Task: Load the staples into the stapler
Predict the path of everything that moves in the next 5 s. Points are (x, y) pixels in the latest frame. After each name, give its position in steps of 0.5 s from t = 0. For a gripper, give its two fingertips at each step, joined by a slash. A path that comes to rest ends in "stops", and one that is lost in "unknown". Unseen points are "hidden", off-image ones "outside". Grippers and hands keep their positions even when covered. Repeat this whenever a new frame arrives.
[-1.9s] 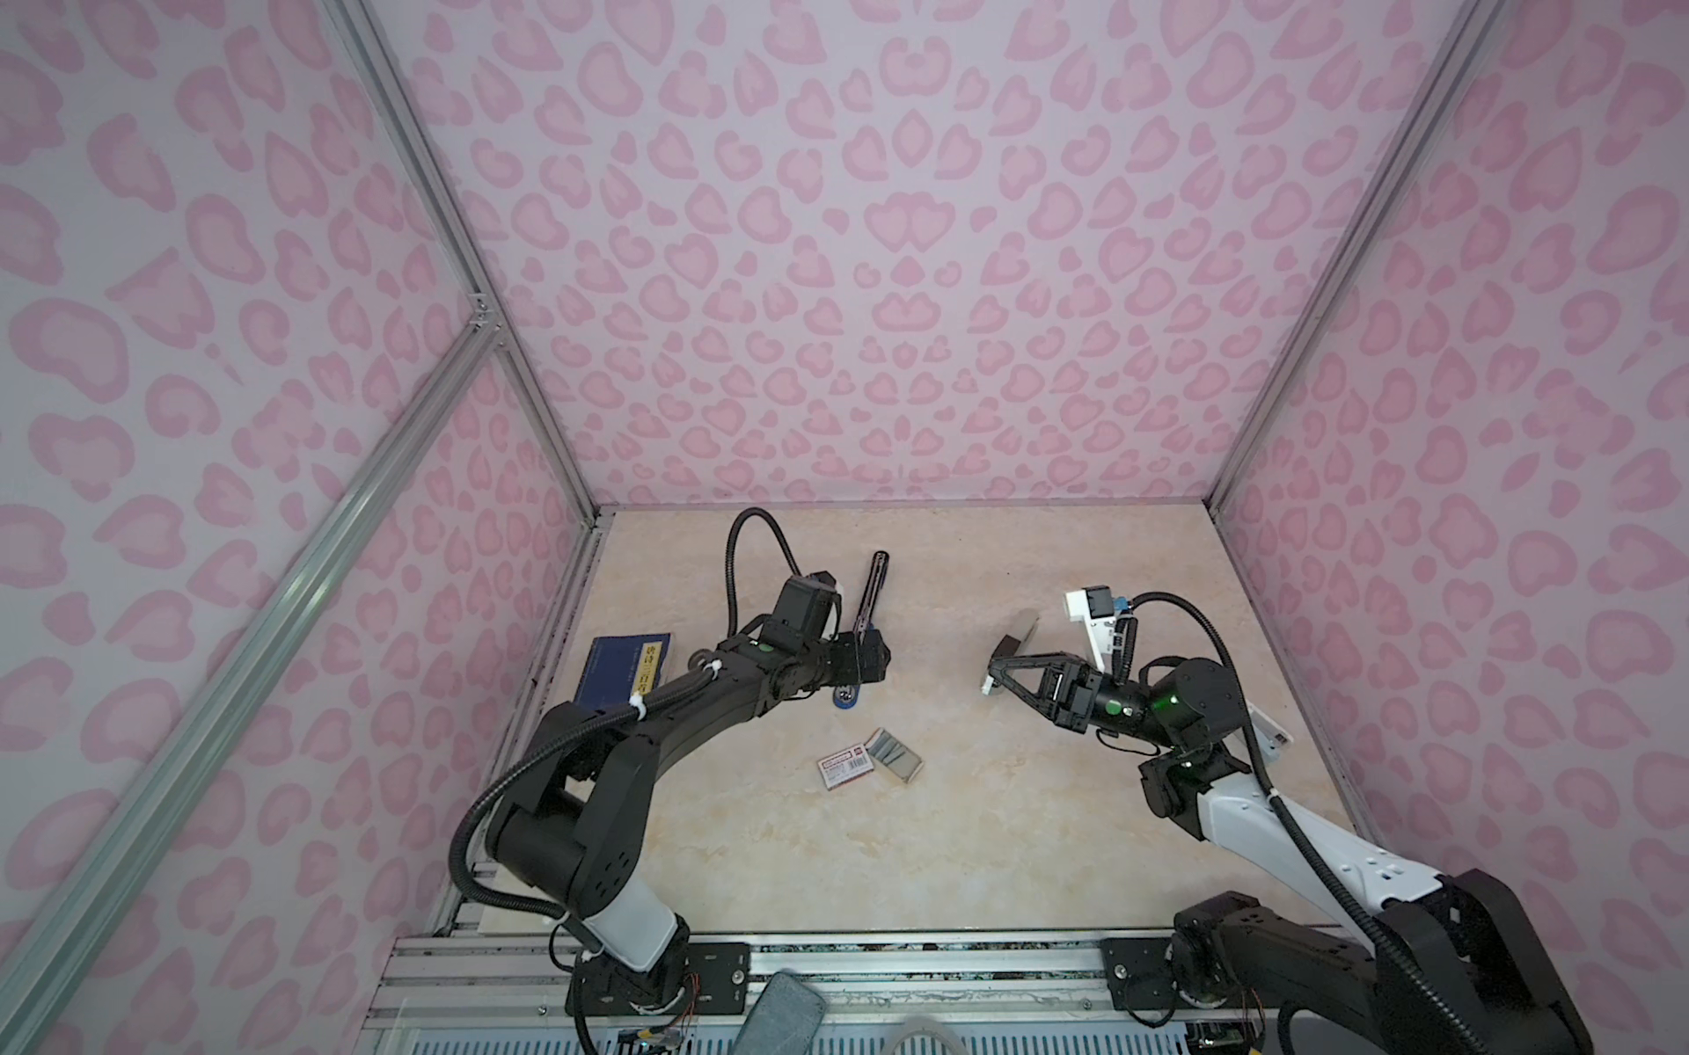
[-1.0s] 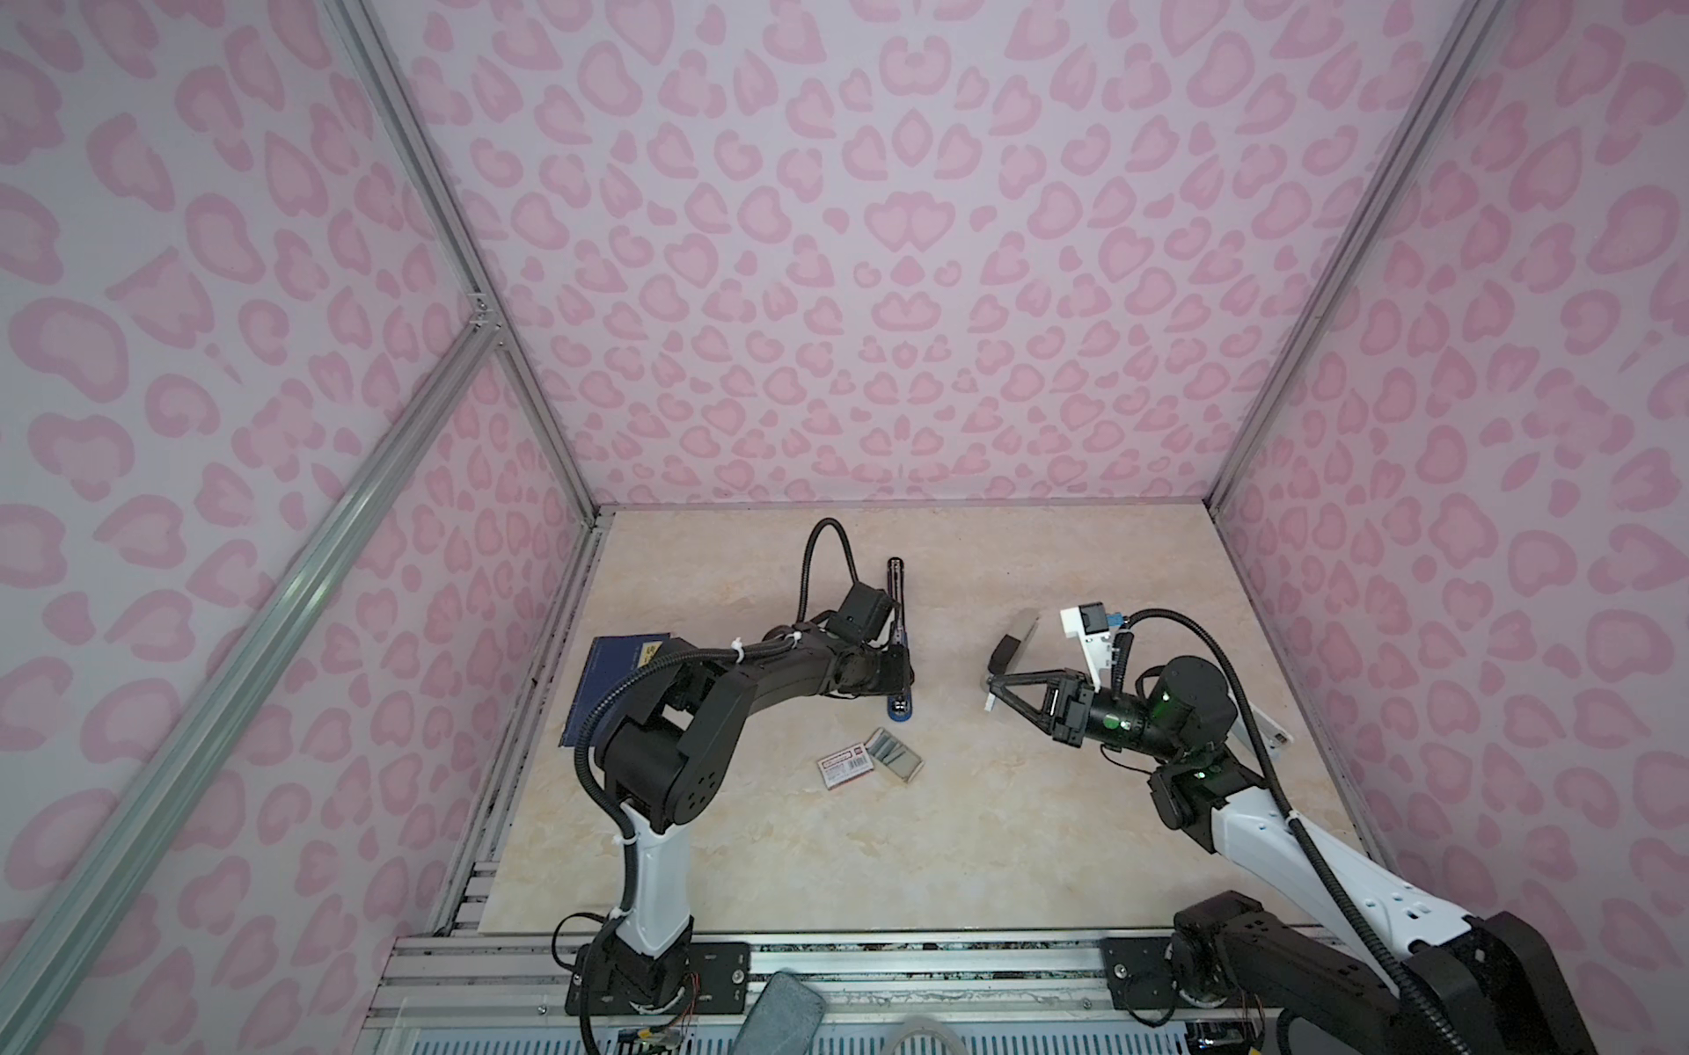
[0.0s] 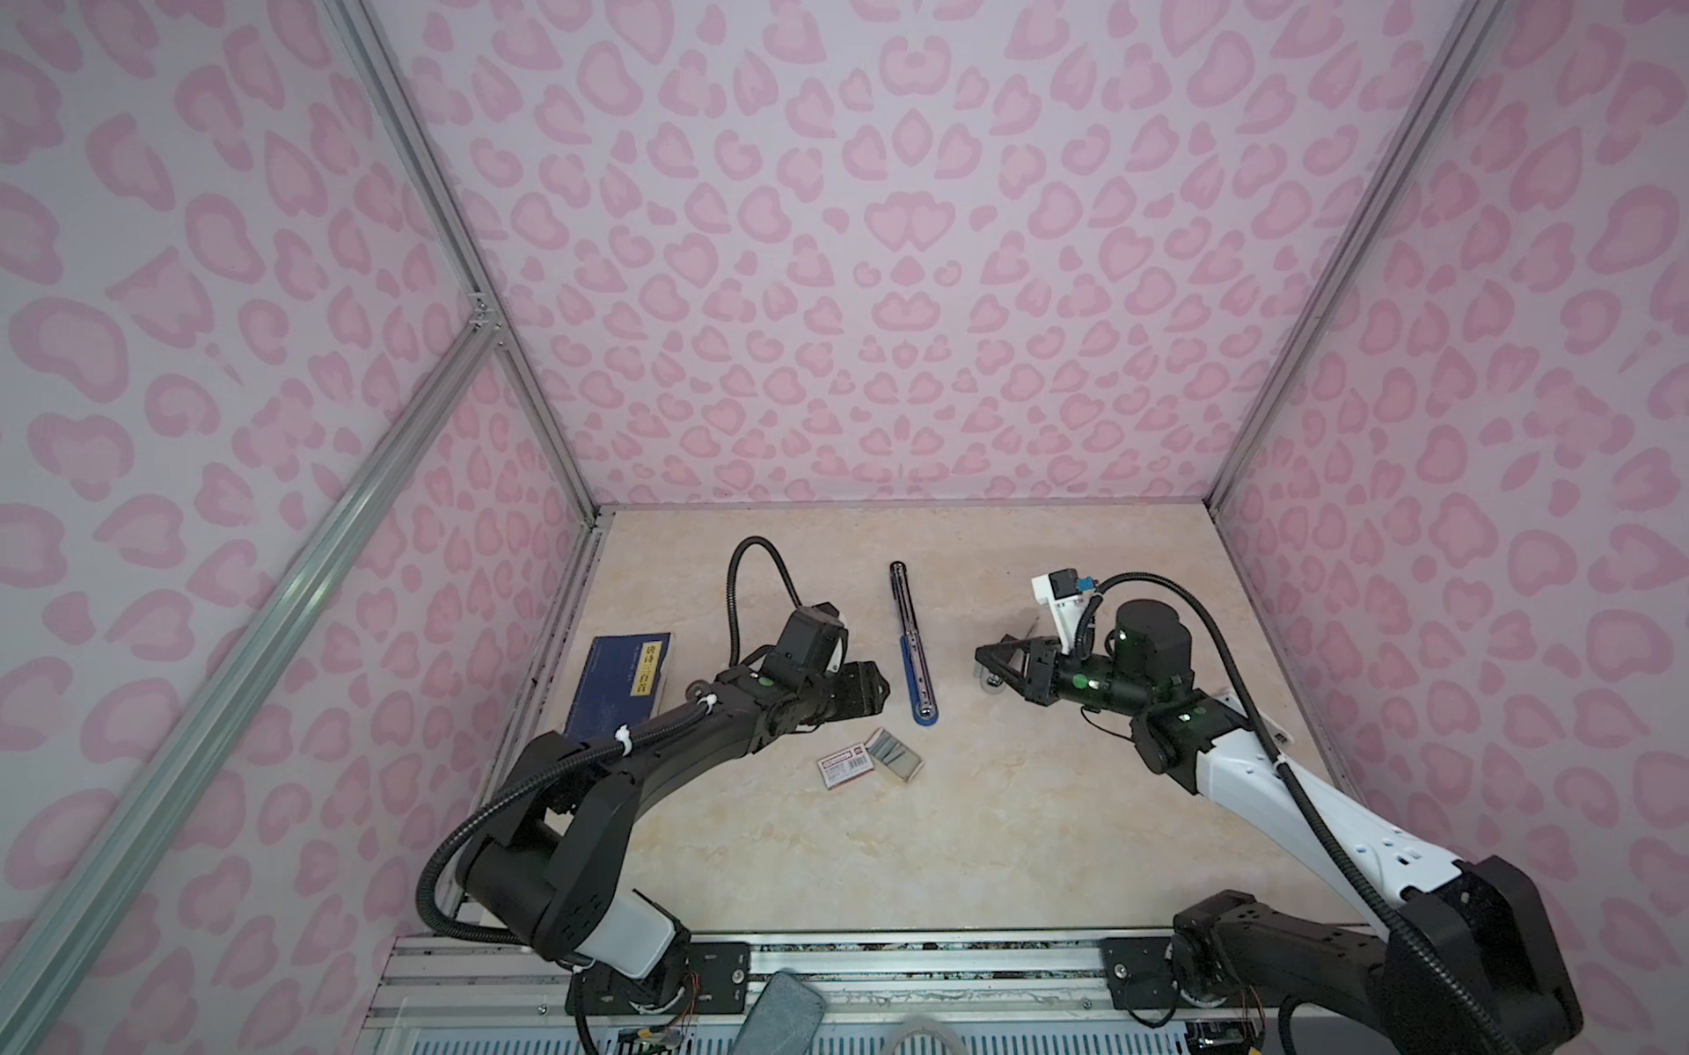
robot's left gripper: (850, 697)/(888, 691) (819, 696)/(861, 686) (827, 703)/(865, 693) (826, 713)/(863, 702) stops
robot's right gripper: (977, 652)/(981, 651) (948, 639)/(957, 638) (923, 635)/(931, 634) (908, 637)/(917, 635) (908, 635)/(916, 633) (909, 642)/(917, 640) (911, 648)/(919, 647) stops

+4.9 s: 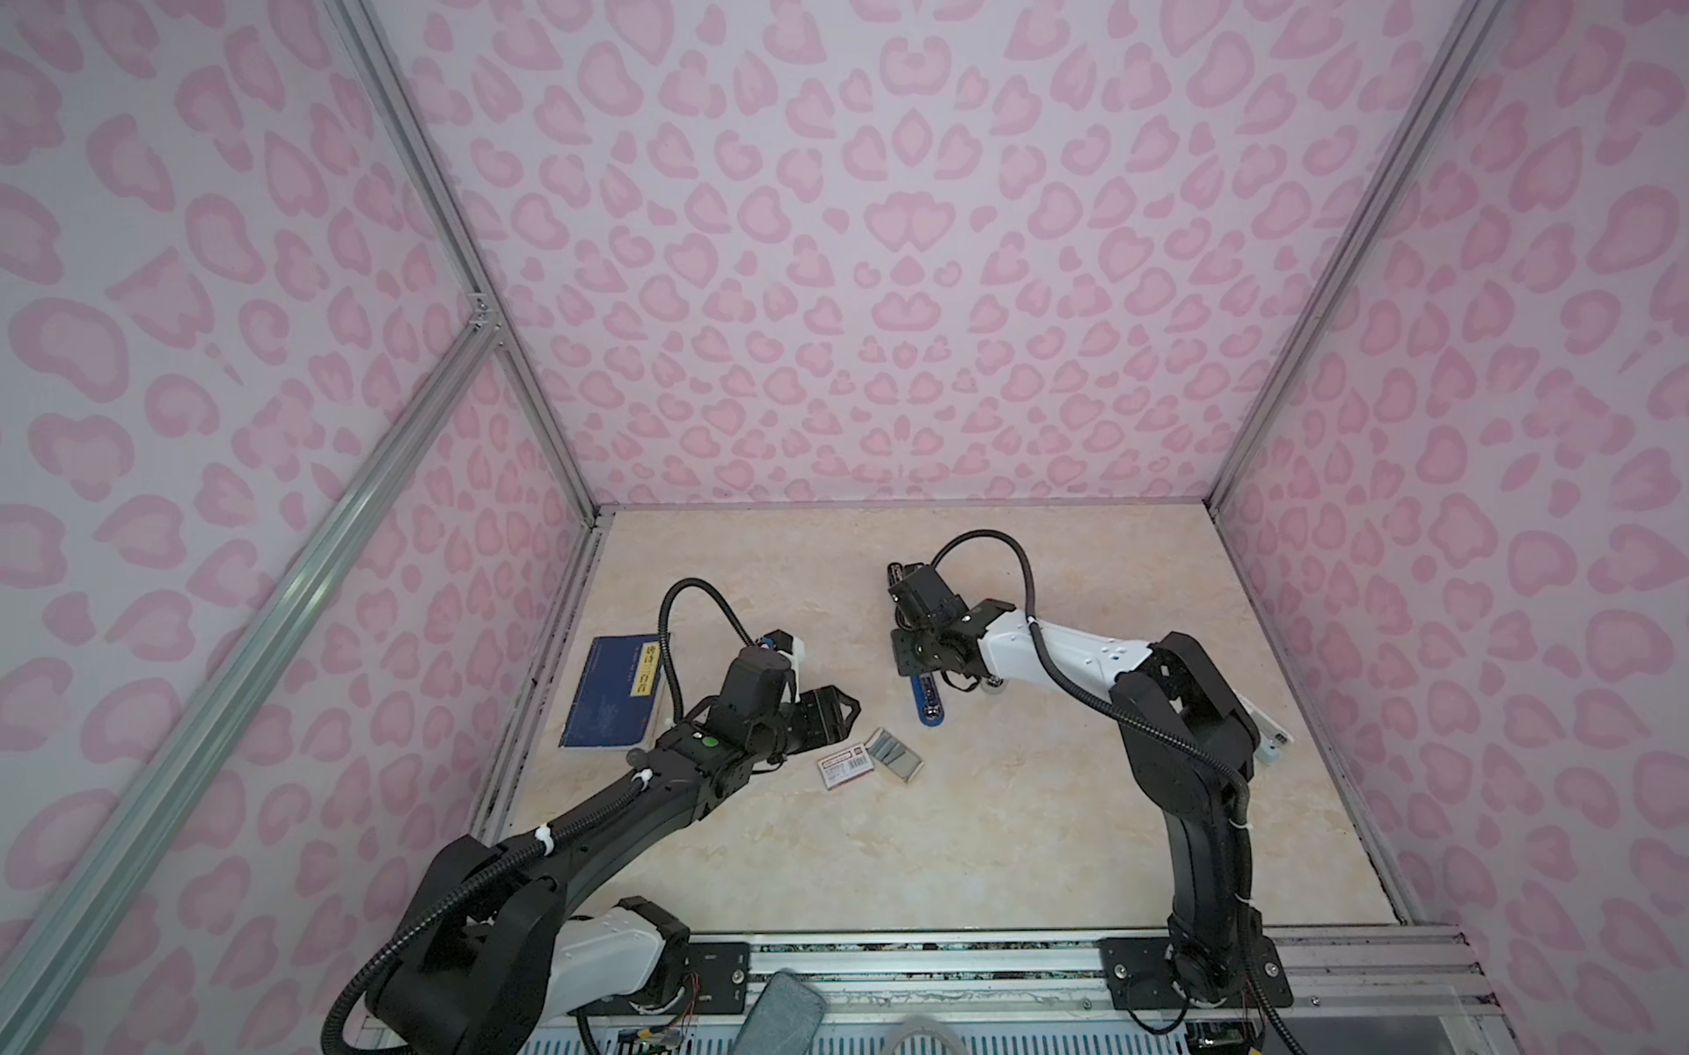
robot's right gripper: (905, 650)/(921, 647) (907, 661)/(923, 657) (902, 657)/(919, 654) (909, 674)/(923, 671) (904, 657)/(923, 652) (903, 662)/(921, 658) (903, 661)/(920, 657) (910, 689)/(926, 685) (912, 685)/(933, 680) (898, 652)/(920, 647) (900, 667)/(920, 662)

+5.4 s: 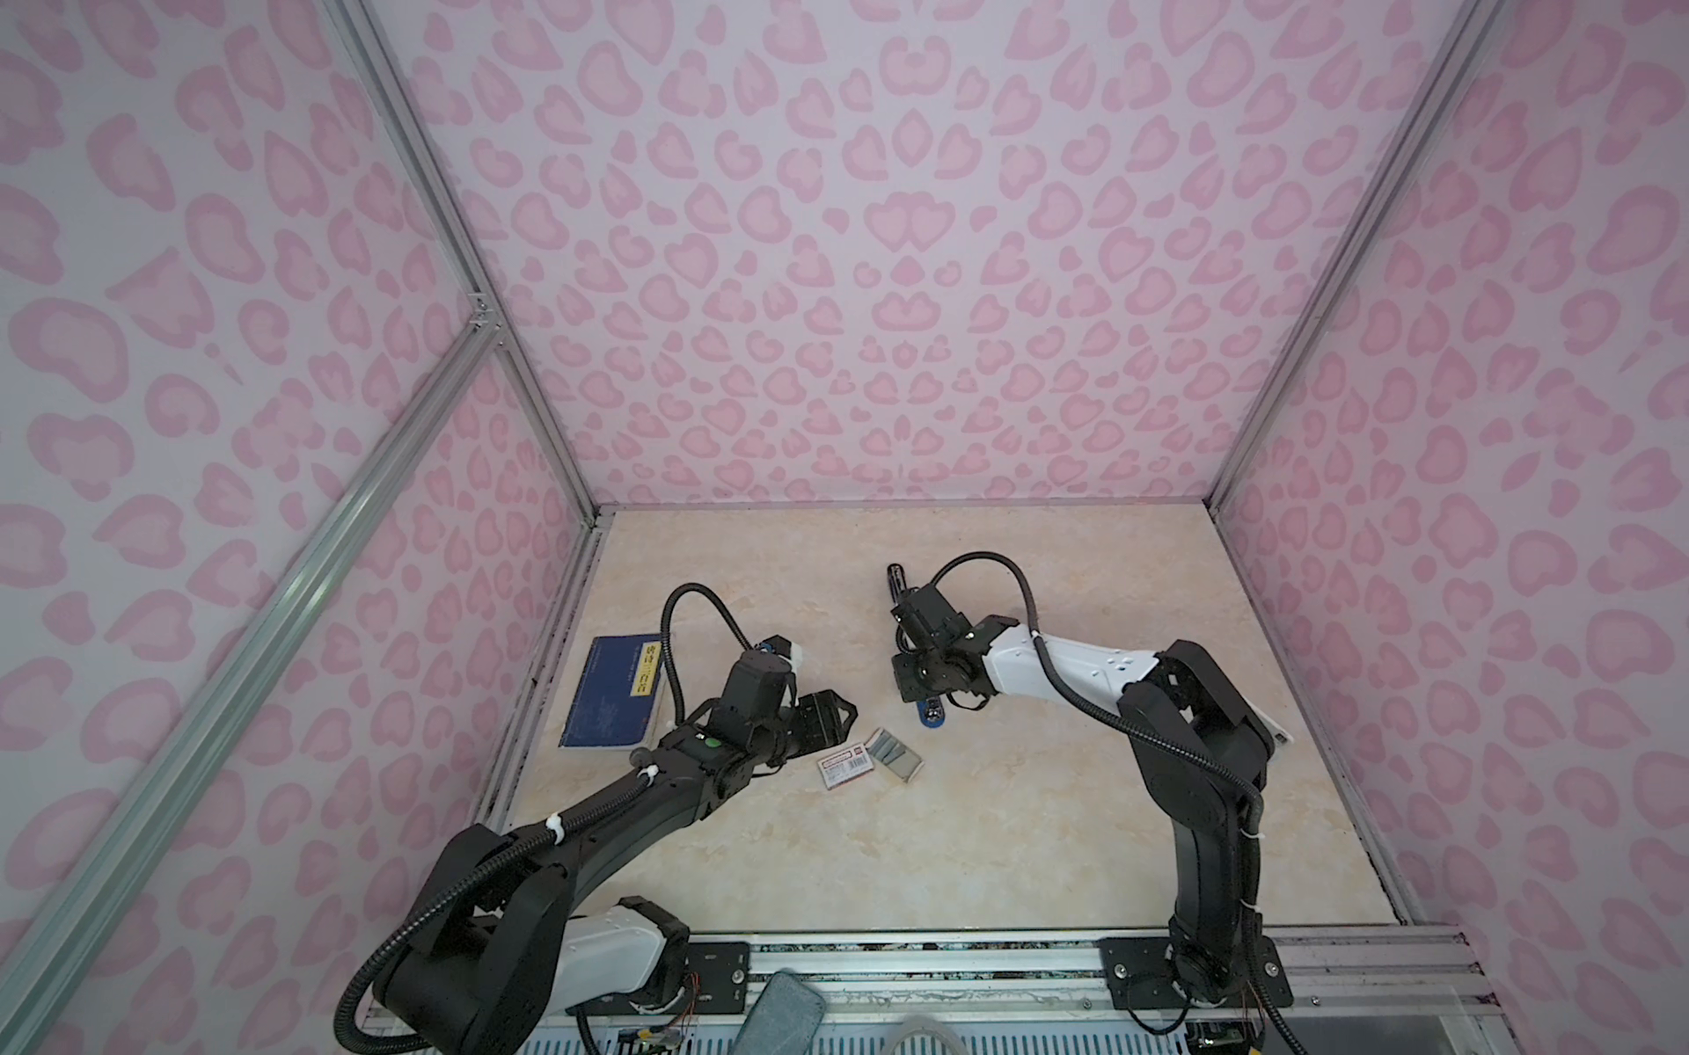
blue stapler: (916, 646) (916, 646) (900, 647) (884, 648) (871, 649) (871, 649) (873, 651) (871, 657) stops
robot's left gripper: (820, 723)/(855, 712) (822, 720)/(856, 708) (820, 709)/(855, 698) (785, 681)/(824, 668) (807, 648)/(857, 636) (865, 602)/(913, 602) (876, 621)/(902, 626) (875, 639)/(889, 643) stops
robot's right gripper: (902, 681)/(921, 676) (910, 685)/(933, 679) (899, 697)/(923, 691) (823, 697)/(846, 688) (908, 661)/(936, 657) (948, 654)/(975, 655) (939, 639)/(964, 642) (927, 591)/(947, 601) (914, 574)/(931, 586) (906, 567)/(922, 582) (903, 563)/(917, 578)

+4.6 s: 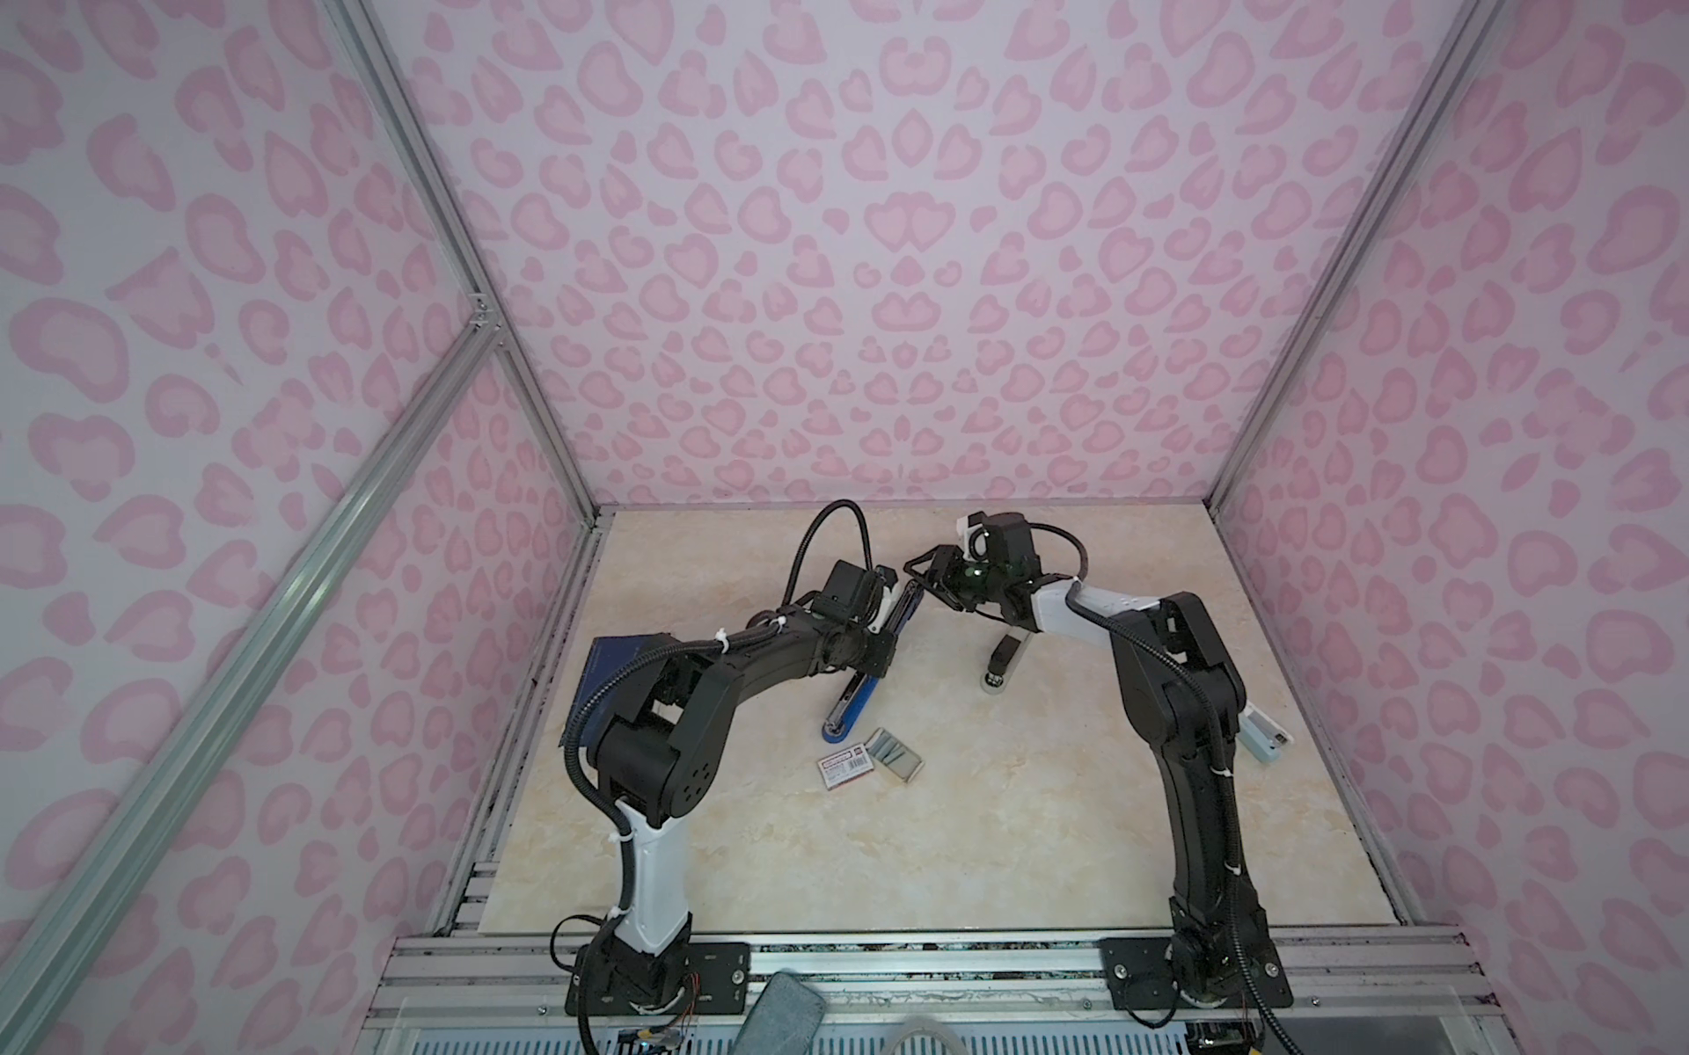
robot's left gripper: (879, 647)/(892, 653) (879, 645)/(892, 651) (882, 639)/(895, 645) (885, 640)/(898, 645) (867, 625)/(894, 635) (813, 676)/(849, 684) (830, 688)/(856, 694) (839, 697)/(855, 701) stops
robot's right gripper: (905, 566)/(920, 581) (903, 564)/(917, 579) (904, 573)/(916, 585) (912, 576)/(918, 584) (934, 573)/(940, 580) (946, 564)/(952, 569) (951, 570)/(958, 575) (952, 571)/(959, 576) (945, 564)/(953, 568) (911, 574)/(925, 572) (885, 591)/(901, 585)

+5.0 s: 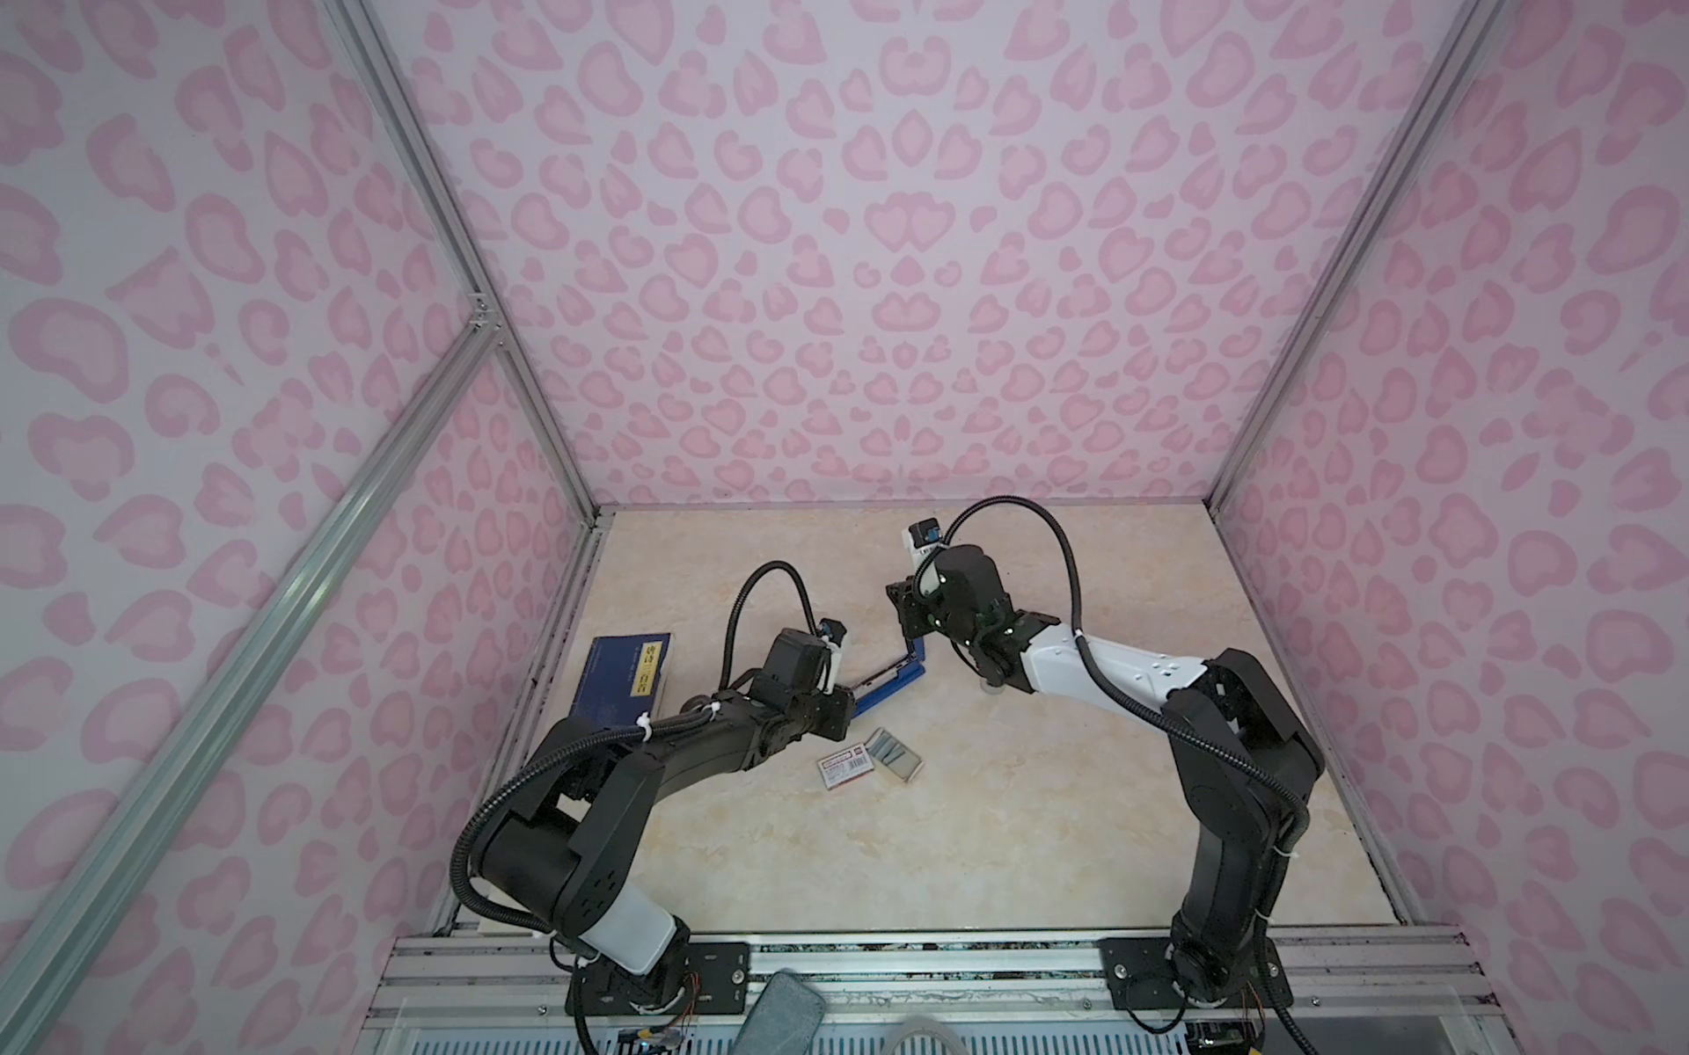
robot's left gripper: (844, 699)/(854, 702) (843, 689)/(854, 692) (847, 678)/(858, 681) (852, 669)/(863, 673) (857, 669)/(868, 673) (862, 675)/(873, 679) (860, 662)/(889, 671) (863, 668)/(888, 676) (869, 659)/(902, 675) (873, 686)/(894, 703) (861, 655)/(876, 663)
robot's right gripper: (885, 591)/(901, 585) (878, 600)/(895, 594) (877, 608)/(894, 600) (865, 623)/(884, 614) (856, 636)/(880, 625) (878, 635)/(904, 627) (945, 656)/(973, 651) (963, 668)/(990, 665) (974, 659)/(1002, 656) (985, 668)/(1013, 665) (989, 675)/(1017, 672)

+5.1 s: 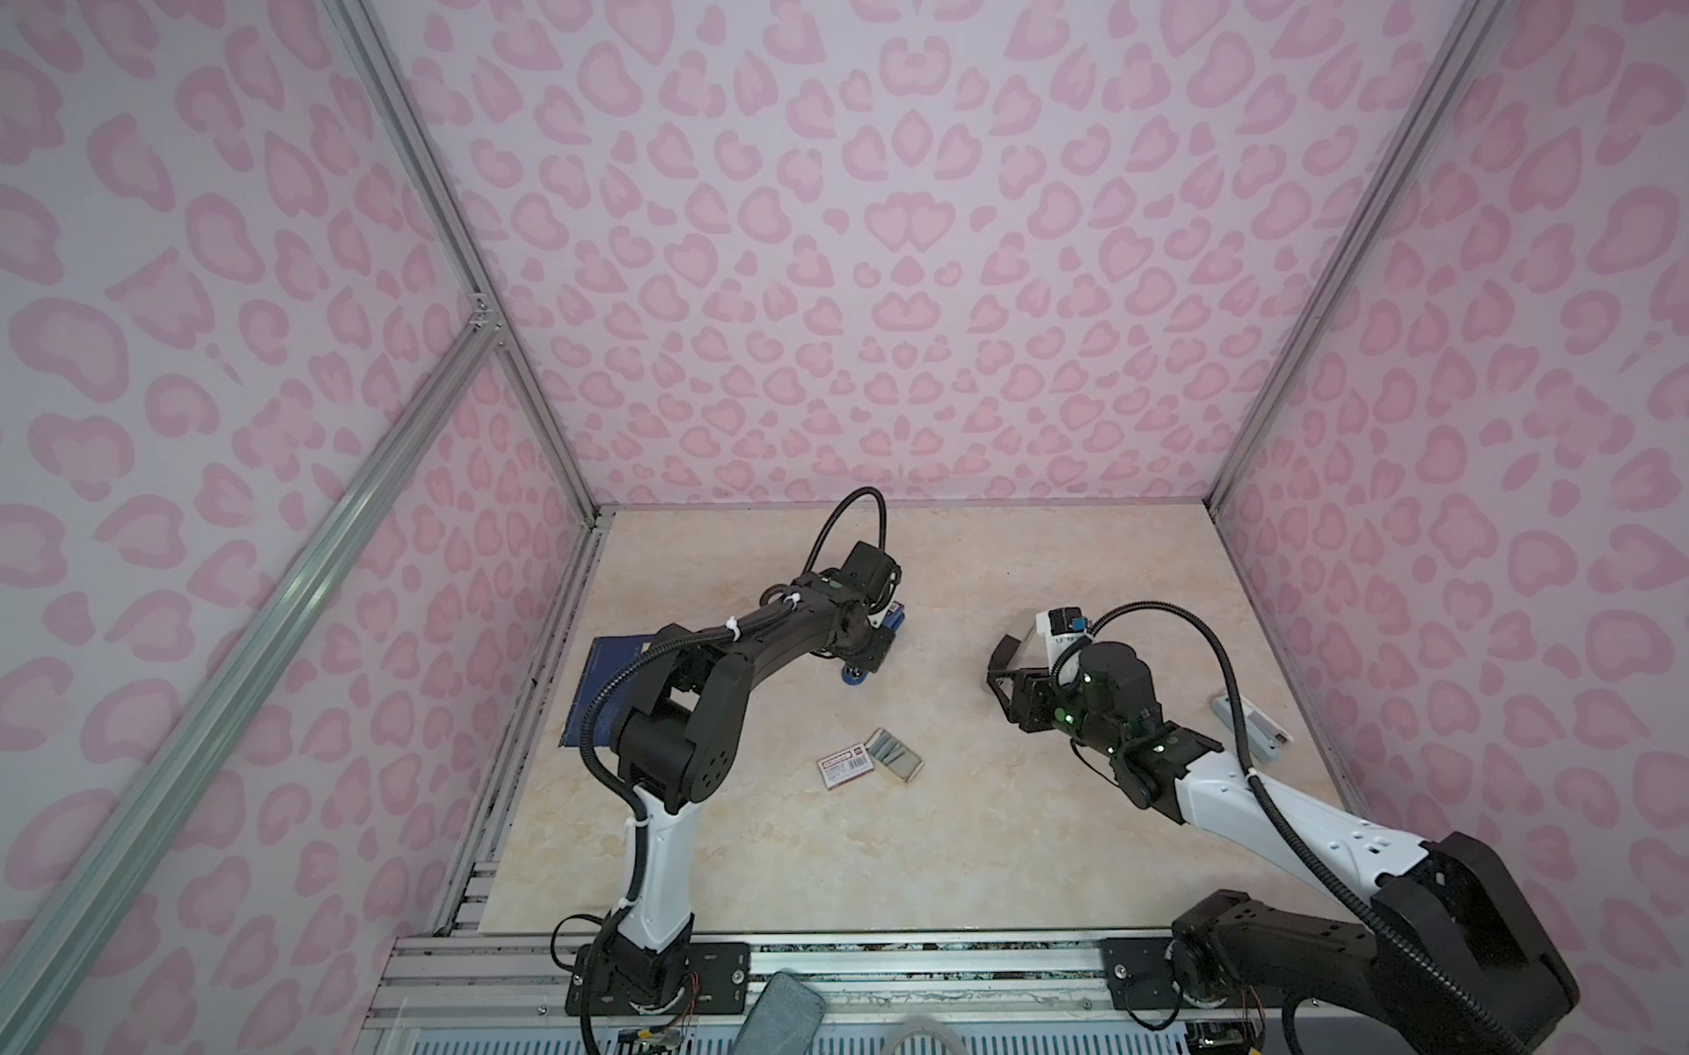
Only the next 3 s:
robot's left gripper: (859, 646)/(874, 654) (851, 631)/(883, 646) (813, 612)/(873, 629) (713, 646)/(781, 643) (620, 684)/(687, 665) (635, 668)/(696, 656) (635, 657)/(700, 644)
robot's right gripper: (989, 676)/(1018, 674) (993, 677)/(1024, 676) (1002, 665)/(1058, 666) (1067, 637)/(1136, 646) (1142, 656)/(1215, 675) (1128, 652)/(1199, 665) (1128, 635)/(1197, 649)

